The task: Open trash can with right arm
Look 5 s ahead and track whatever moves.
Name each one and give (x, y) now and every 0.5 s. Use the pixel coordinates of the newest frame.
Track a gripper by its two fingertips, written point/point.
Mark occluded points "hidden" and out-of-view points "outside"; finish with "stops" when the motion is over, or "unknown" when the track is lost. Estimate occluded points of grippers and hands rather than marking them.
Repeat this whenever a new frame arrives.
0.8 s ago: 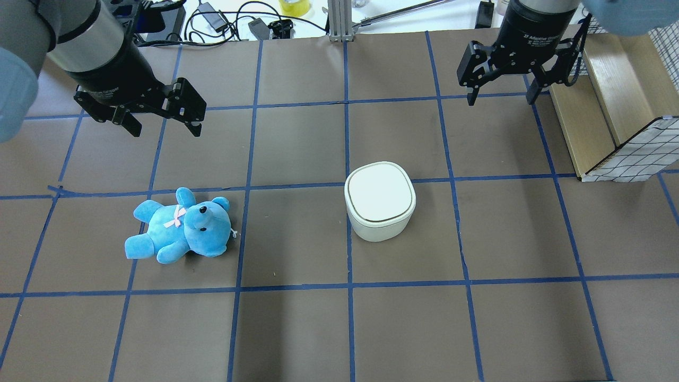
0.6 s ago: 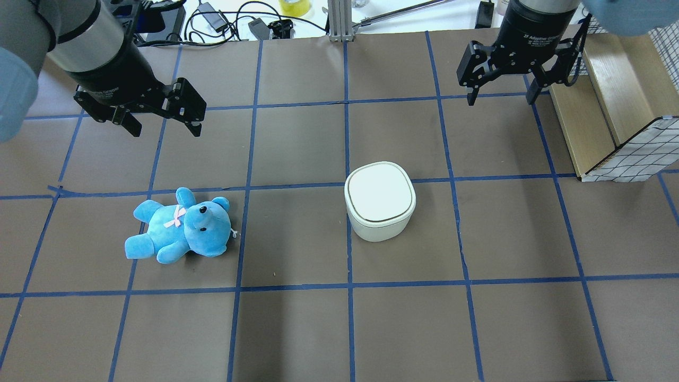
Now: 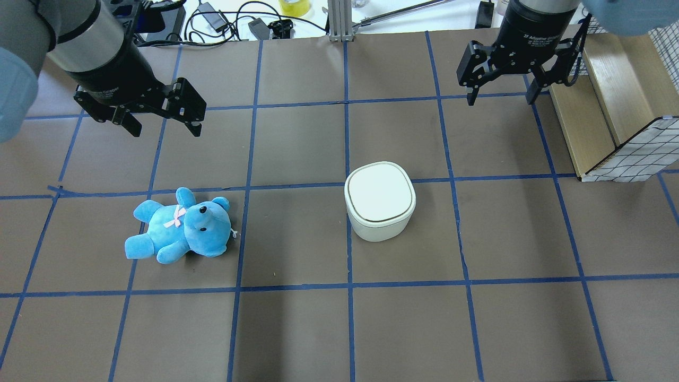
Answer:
robot's right gripper: (472, 101)/(527, 100) (471, 101)/(525, 100) (446, 103)/(501, 106) (401, 114)/(448, 120) (388, 159)/(393, 160) (385, 188)/(385, 188) (389, 201)/(389, 201) (391, 199)/(391, 199) (391, 199)/(392, 199) (391, 190)/(392, 190) (395, 164)/(396, 164)

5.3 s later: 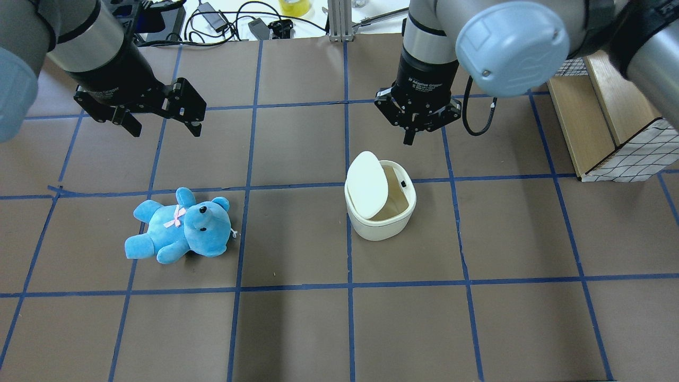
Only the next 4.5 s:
robot's right gripper: (409, 141)/(410, 141) (425, 112)/(461, 113) (458, 95)/(511, 89) (469, 93)/(521, 84) (476, 90)/(530, 85) (473, 88)/(527, 87) (466, 88)/(519, 89) (471, 94)/(527, 95) stops

